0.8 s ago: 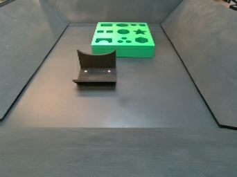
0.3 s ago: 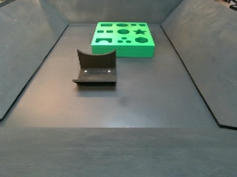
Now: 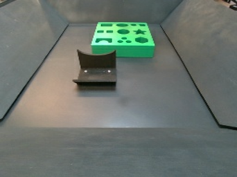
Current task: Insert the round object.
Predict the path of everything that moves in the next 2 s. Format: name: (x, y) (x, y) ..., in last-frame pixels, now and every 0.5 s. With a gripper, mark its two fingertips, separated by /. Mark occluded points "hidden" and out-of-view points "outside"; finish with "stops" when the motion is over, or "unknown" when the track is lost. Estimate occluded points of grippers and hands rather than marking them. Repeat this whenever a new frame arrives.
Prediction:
purple cylinder: hidden (121, 4) (122, 17) (124, 22) (126, 26)
robot gripper: outside outside (114, 13)/(130, 13) (117, 18)/(132, 18) (119, 22)/(133, 22)

